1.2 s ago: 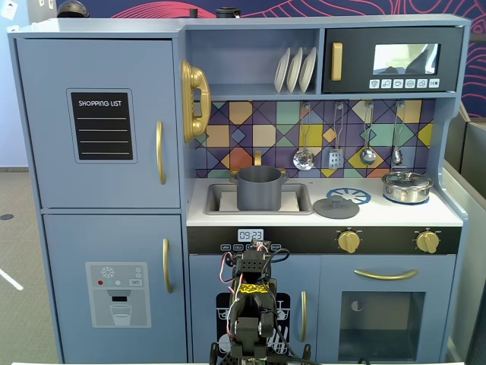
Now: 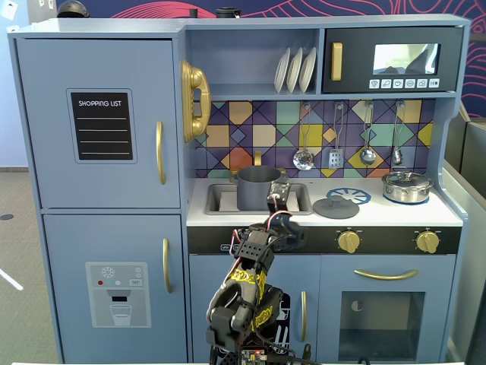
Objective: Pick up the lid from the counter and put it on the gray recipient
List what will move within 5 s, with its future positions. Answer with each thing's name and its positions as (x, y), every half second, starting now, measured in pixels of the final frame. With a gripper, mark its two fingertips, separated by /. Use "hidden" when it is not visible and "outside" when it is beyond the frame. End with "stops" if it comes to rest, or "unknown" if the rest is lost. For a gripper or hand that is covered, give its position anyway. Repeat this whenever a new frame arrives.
gray pot lid: (336, 207) (336, 207) (336, 207) (337, 206) (340, 204) (342, 201) (333, 184) (291, 163) (265, 163) (260, 169) (260, 172)
black robot gripper: (283, 224)/(293, 224) (298, 215)/(311, 215) (314, 206)/(328, 206) (325, 200)/(340, 199) (329, 198)/(342, 197) (334, 195)/(344, 195) (327, 178)/(335, 178) (287, 156)/(295, 156) (261, 156)/(269, 156) (256, 161)/(264, 161) (255, 164)/(265, 164)

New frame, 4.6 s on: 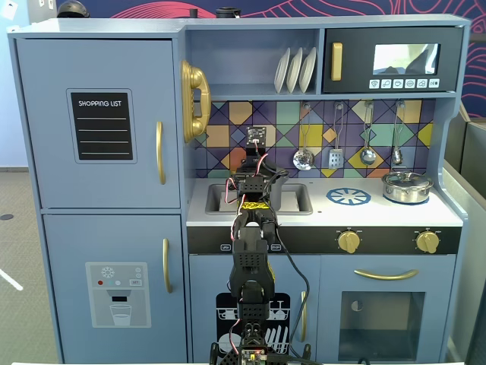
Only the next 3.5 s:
black robot gripper: (255, 162)/(264, 162) (254, 165)/(265, 165) (254, 176)/(264, 176) (253, 187)/(263, 187) (252, 217)/(261, 217) (252, 251)/(258, 251) stops

